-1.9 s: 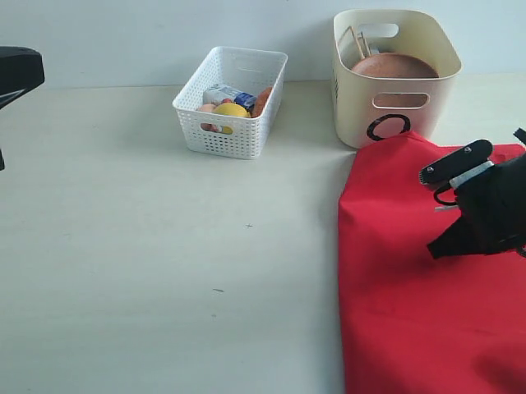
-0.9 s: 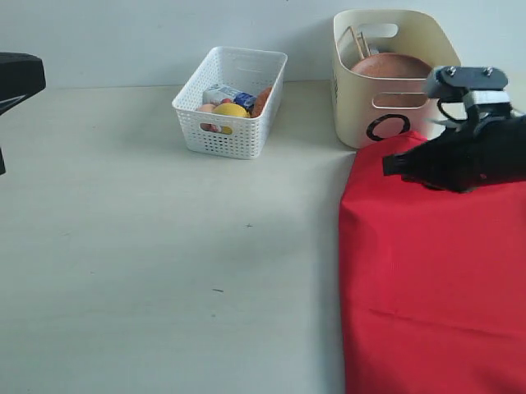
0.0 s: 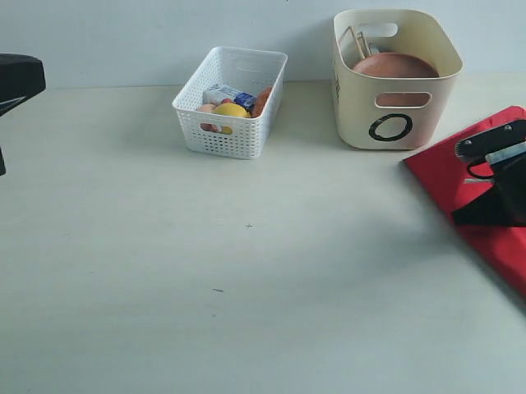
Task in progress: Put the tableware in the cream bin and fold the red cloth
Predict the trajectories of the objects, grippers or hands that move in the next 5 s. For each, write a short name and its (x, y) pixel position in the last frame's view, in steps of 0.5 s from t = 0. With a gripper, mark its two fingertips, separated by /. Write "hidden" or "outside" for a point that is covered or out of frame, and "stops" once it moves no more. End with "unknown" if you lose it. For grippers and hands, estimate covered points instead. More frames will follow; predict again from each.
red cloth: (491, 185) (504, 181) (501, 176) (493, 174) (492, 174) (490, 156) (486, 138) stops
robot's left gripper: (43, 70)/(44, 70) (43, 71)/(44, 71) (44, 75)/(44, 76) (44, 77)/(45, 78) (44, 77)/(45, 78) (44, 80)/(45, 80) (45, 81)/(46, 81) (52, 79)/(53, 80) outside outside outside
robot's right gripper: (519, 212)/(520, 212) outside (503, 169)/(503, 169) (483, 141)/(483, 141) outside outside (508, 139)/(508, 139) outside outside stops

